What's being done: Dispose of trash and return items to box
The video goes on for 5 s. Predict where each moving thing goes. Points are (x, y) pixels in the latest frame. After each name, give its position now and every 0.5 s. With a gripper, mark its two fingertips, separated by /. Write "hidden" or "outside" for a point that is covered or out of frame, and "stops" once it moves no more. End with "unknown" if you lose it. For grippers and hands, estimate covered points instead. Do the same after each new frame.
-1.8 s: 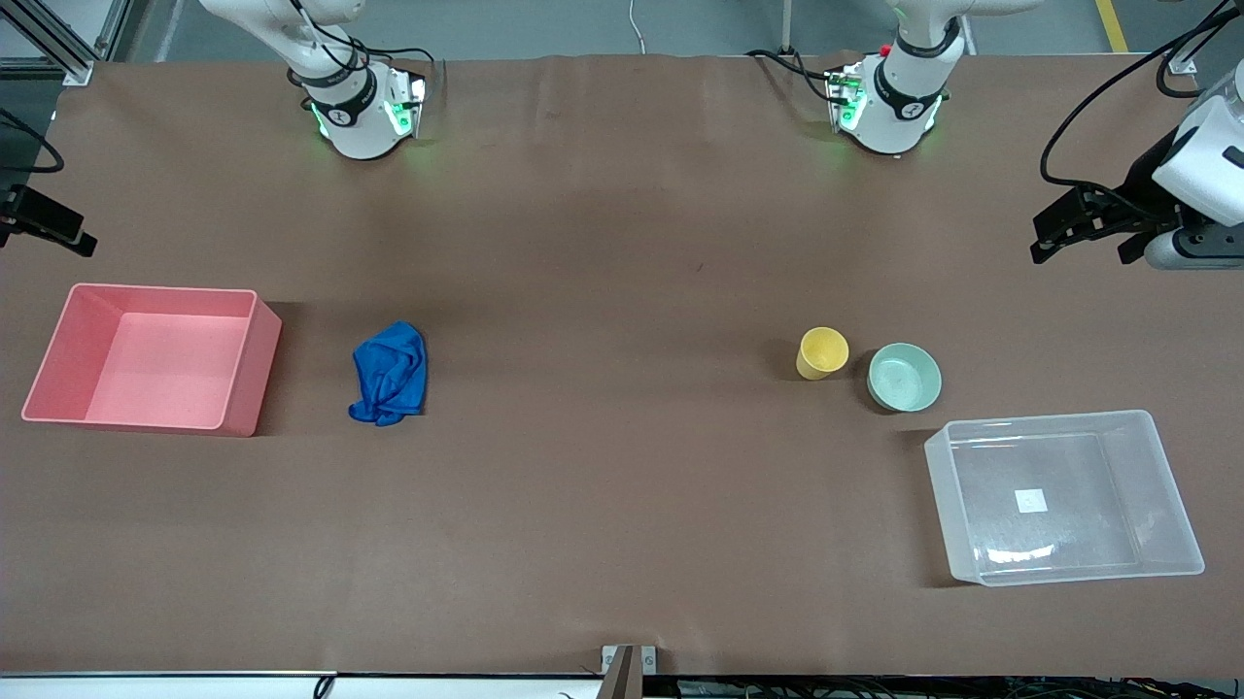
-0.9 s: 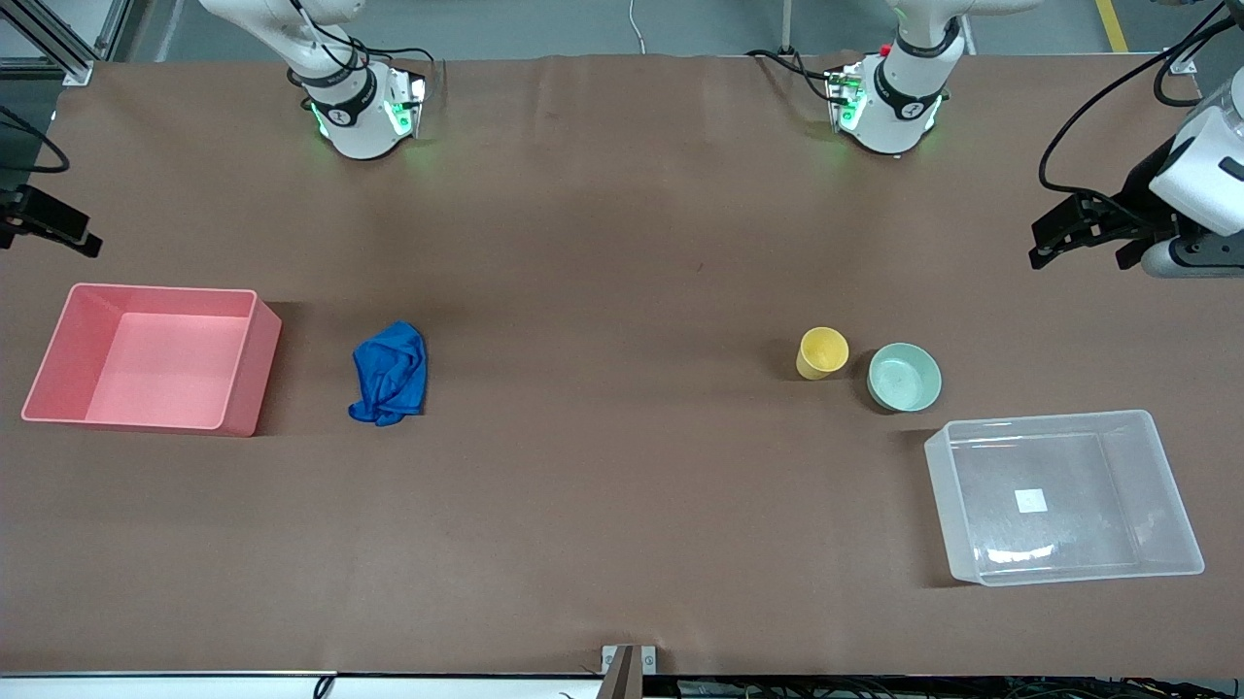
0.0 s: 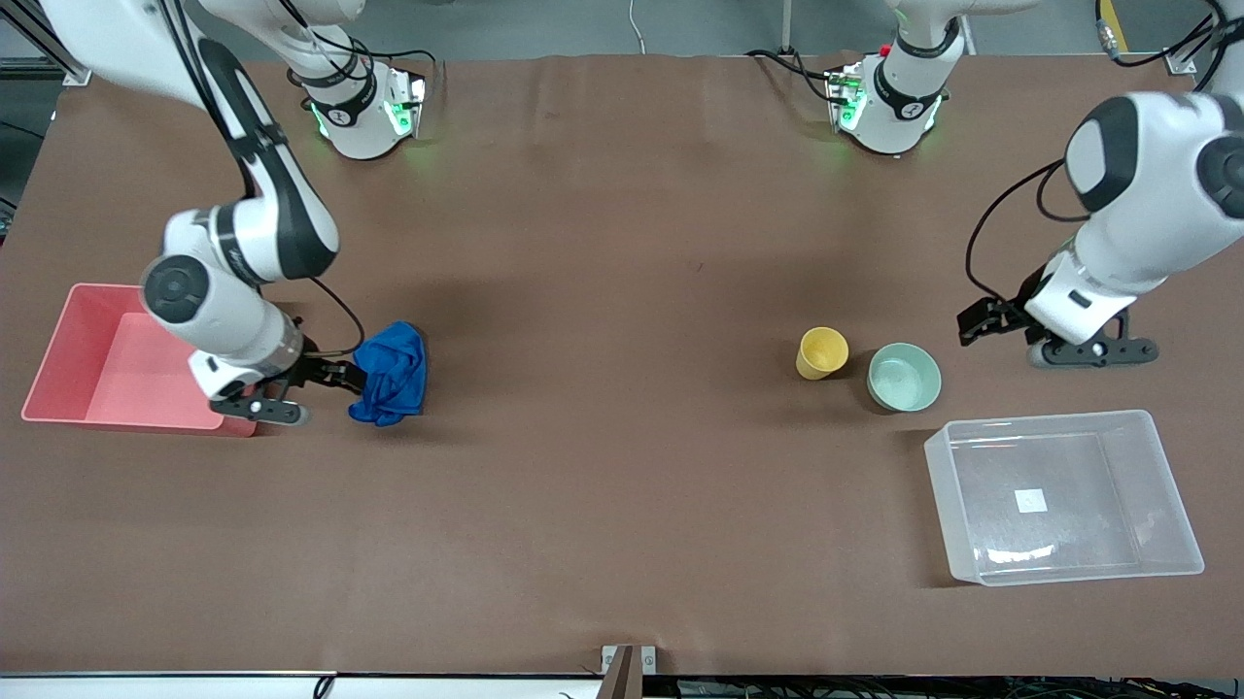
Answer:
crumpled blue cloth: (391, 373) (391, 373) (375, 370) (360, 367) (295, 353) (141, 326) (152, 351) (192, 367) stops
pale green bowl: (904, 377) (904, 377) (902, 377) (901, 378) (903, 382) (915, 393) (979, 422) (1024, 458) (1021, 481) (1009, 485) (1007, 485)
robot's left gripper: (965, 340)/(1026, 339) (946, 373)/(999, 373) (917, 382)/(965, 381) (913, 385)/(943, 385) (923, 386)/(928, 386) (943, 397)/(945, 397) (1017, 431)/(1019, 432) (1060, 470)/(1063, 470) (1053, 490)/(1055, 491) (1035, 491)/(1046, 492) (1064, 501)/(1116, 508)
robot's right gripper: (304, 381)/(357, 388) (340, 386)/(389, 390) (360, 387)/(395, 389) (377, 387)/(385, 388) (308, 361)/(317, 362) (134, 338)/(144, 337) (143, 362)/(151, 361) (154, 363)/(188, 357) (93, 338)/(157, 341) (14, 268)/(90, 280) outside/(56, 254)

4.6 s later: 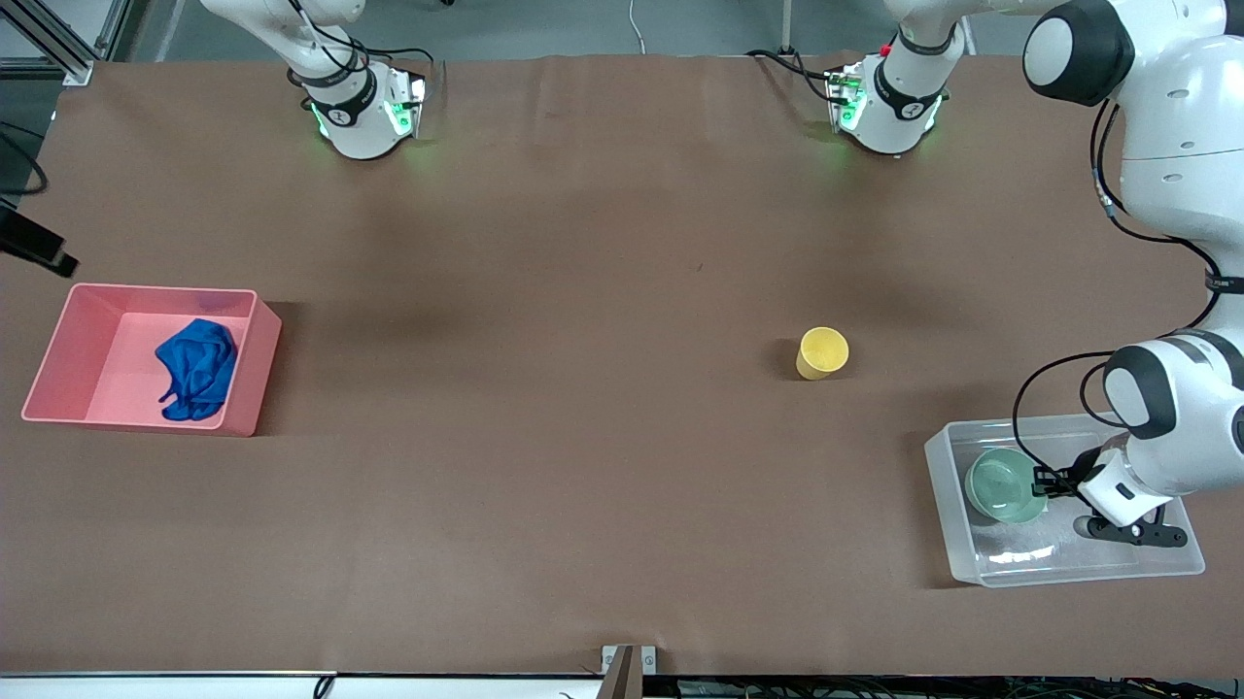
yellow cup: (822, 353) (822, 353) (822, 353) (822, 353) (820, 354) (815, 355) (893, 391) (977, 431) (1050, 469) (1042, 475) (1030, 476)
robot's left gripper: (1035, 492)/(1048, 493) (1063, 493)/(1121, 502) (965, 384)/(1025, 393) (870, 340)/(922, 350) (821, 353)/(863, 362) (826, 364)/(833, 366) (838, 375)/(840, 375) (949, 422)/(952, 422) (1075, 482)/(1077, 483) (1067, 482)/(1069, 483) (1037, 486)/(1046, 488)
robot's right gripper: outside/(74, 272) outside/(57, 254) outside/(50, 244) outside/(51, 235) stops

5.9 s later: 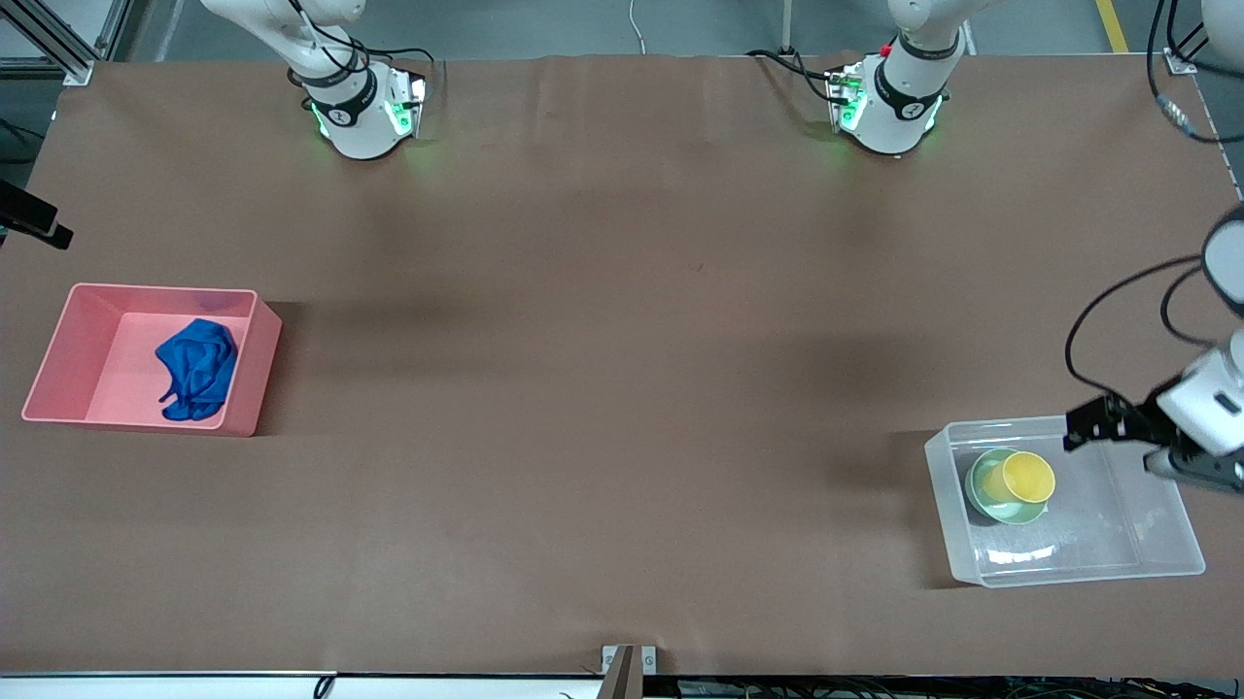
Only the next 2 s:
robot's left gripper: (1069, 447)/(1142, 465) (1066, 350)/(1148, 365) (1093, 268)/(1189, 285) (1092, 226)/(1188, 235) (1085, 234)/(1177, 240)

